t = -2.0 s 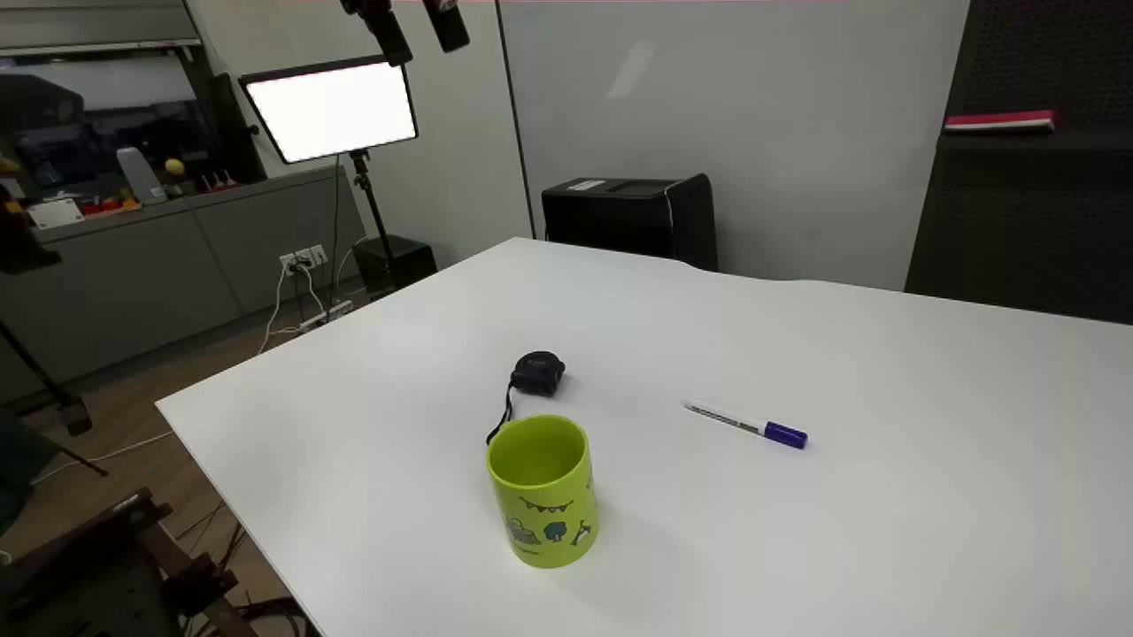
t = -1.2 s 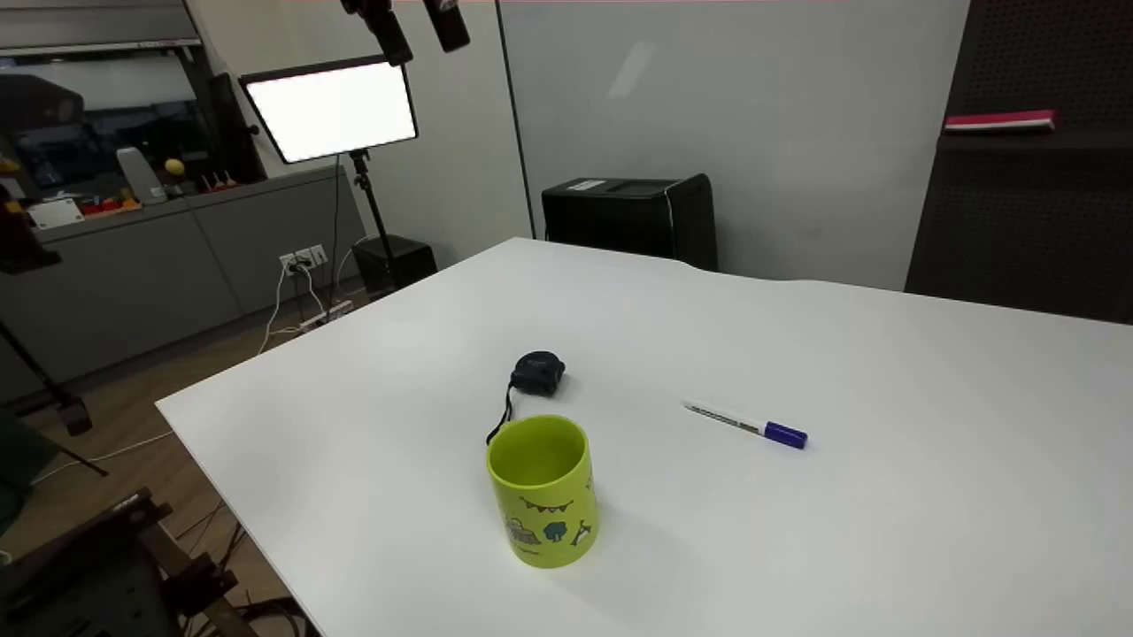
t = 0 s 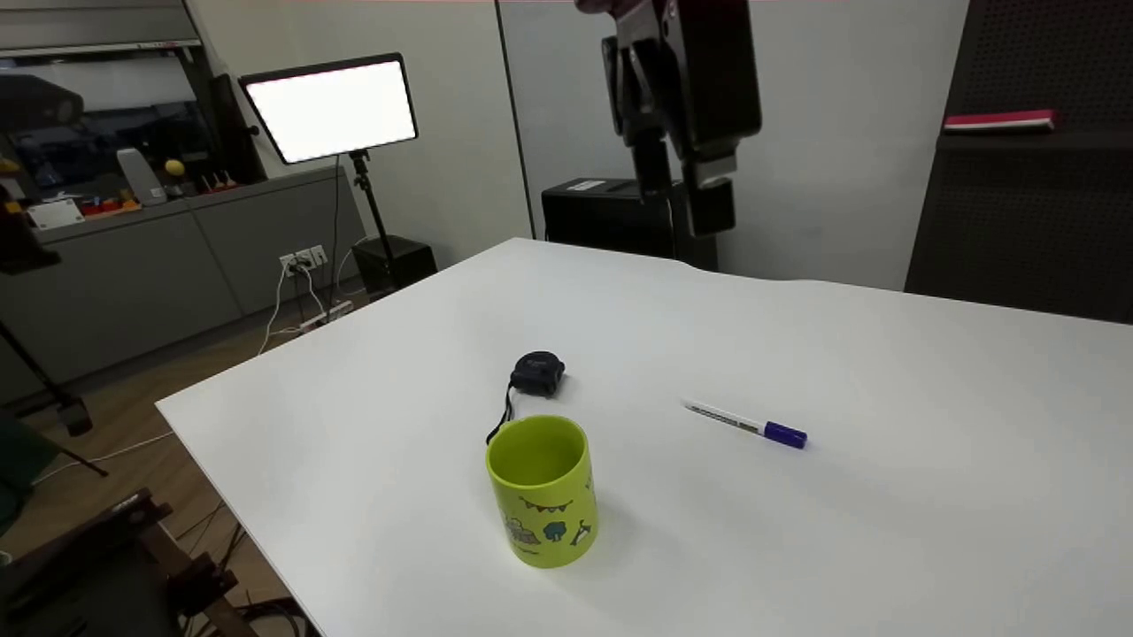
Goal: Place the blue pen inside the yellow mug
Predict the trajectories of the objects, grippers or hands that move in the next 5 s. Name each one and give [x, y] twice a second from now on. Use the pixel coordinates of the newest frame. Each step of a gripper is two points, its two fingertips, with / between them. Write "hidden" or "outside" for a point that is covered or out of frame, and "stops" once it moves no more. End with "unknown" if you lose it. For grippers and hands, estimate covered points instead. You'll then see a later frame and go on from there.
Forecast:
gripper: [714, 227]/[662, 199] [784, 244]/[757, 194] [793, 261]/[779, 205] [793, 260]/[780, 205] [811, 292]/[799, 230] [917, 294]/[894, 232] [931, 338]/[913, 280] [863, 371]/[864, 319] [834, 385]/[844, 336] [805, 392]/[815, 345] [794, 401]/[804, 355]

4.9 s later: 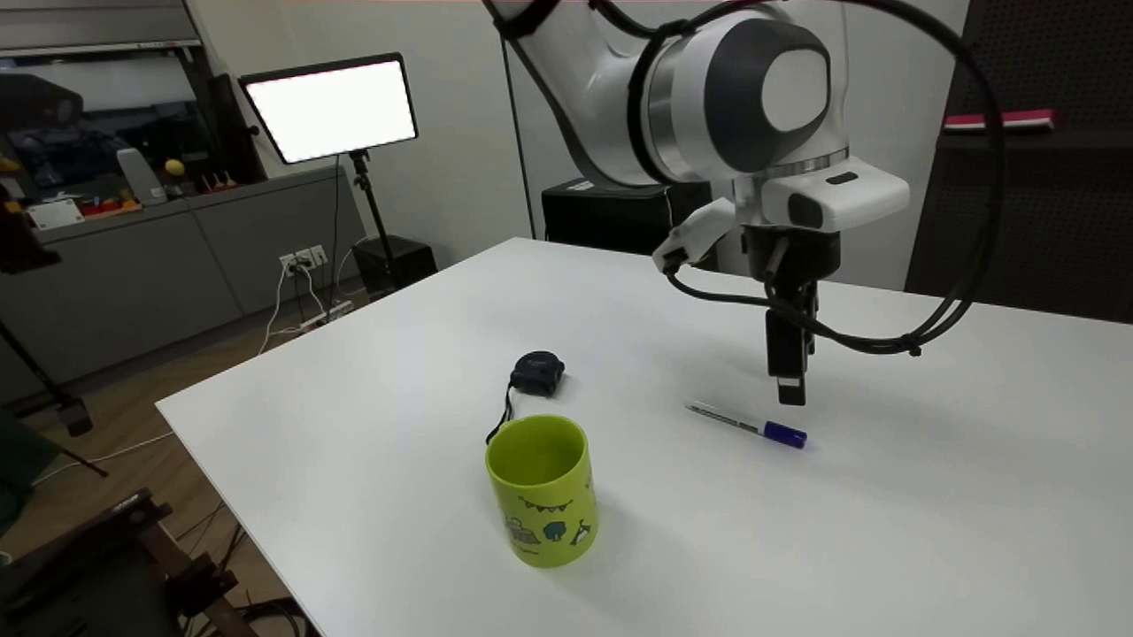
blue-capped marker pen: [745, 423] [745, 423] [745, 423] [745, 423] [745, 423] [748, 419] [750, 408] [764, 398] [784, 378] [806, 351] [829, 324]
gripper: [793, 401]/[803, 354] [794, 402]/[803, 355] [788, 430]/[798, 383] [761, 452]/[777, 406] [742, 446]/[759, 400] [742, 433]/[754, 396] [744, 418]/[748, 405] [751, 419]/[754, 408] [774, 391]/[777, 380] [800, 377]/[802, 367] [835, 346]/[836, 336]

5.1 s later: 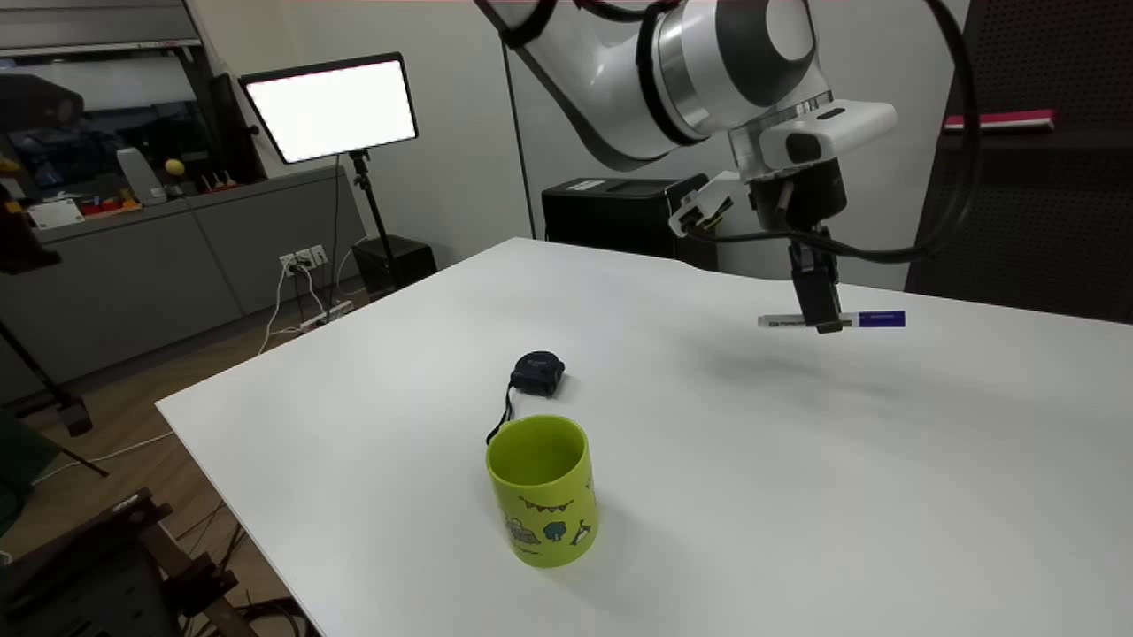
blue-capped marker pen: [832, 320] [787, 317] [742, 314] [701, 317] [669, 334] [637, 350] [622, 369] [612, 395] [575, 407] [570, 389] [584, 360]
gripper: [833, 340]/[833, 330] [786, 297]/[785, 289] [730, 311]/[727, 303] [710, 338]/[707, 327] [668, 360]/[666, 346] [638, 369]/[636, 354] [631, 387]/[630, 371] [622, 412]/[622, 395] [586, 427]/[588, 410] [572, 406]/[574, 390] [593, 378]/[594, 362]

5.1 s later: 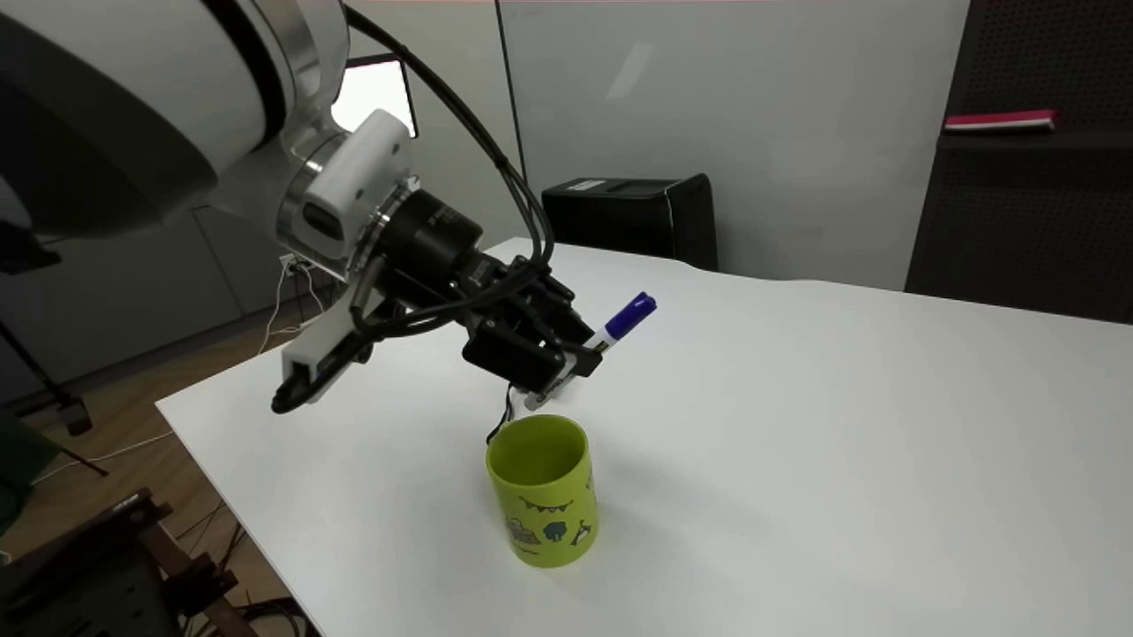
blue-capped marker pen: [591, 350] [593, 351] [597, 363] [582, 388] [573, 414] [567, 441] [578, 446] [602, 434] stops
yellow-green mug: [542, 490] [542, 490] [542, 490] [542, 490] [545, 490] [550, 489] [566, 479] [589, 462] stops
gripper: [599, 370]/[600, 354] [602, 368]/[602, 354] [605, 379]/[605, 364] [591, 403]/[592, 388] [582, 424]/[583, 409] [579, 436]/[581, 421] [575, 449]/[582, 408] [577, 429]/[591, 373] [602, 367]/[610, 318] [628, 363]/[612, 323] [673, 331]/[636, 301]

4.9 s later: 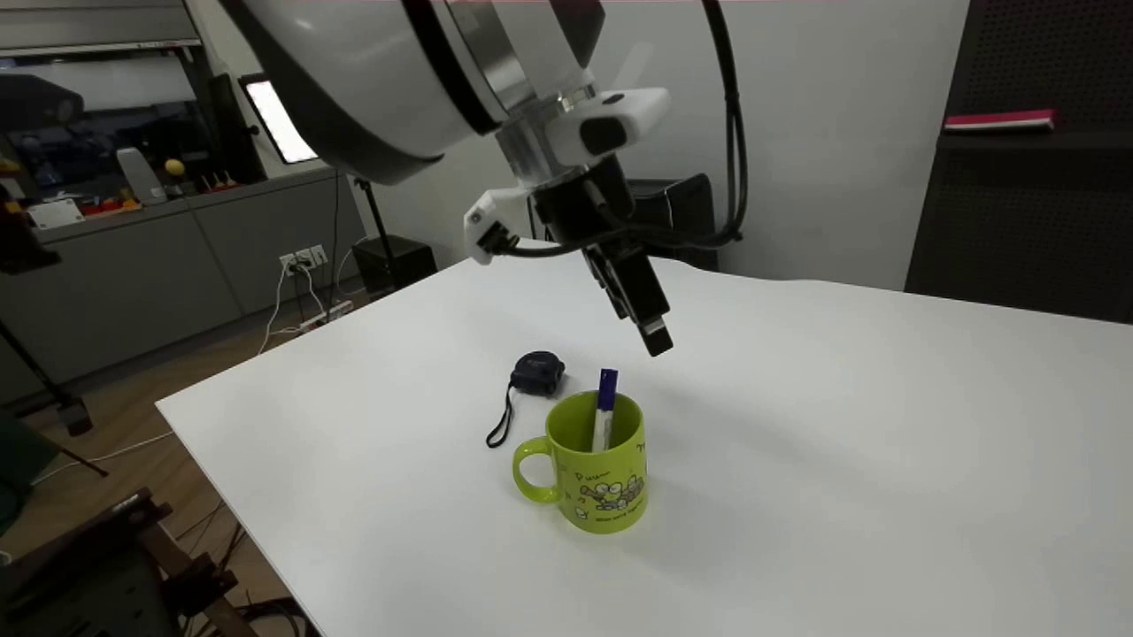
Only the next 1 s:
gripper: [660, 347]/[629, 313] [677, 308]/[628, 285] [683, 306]/[619, 286]

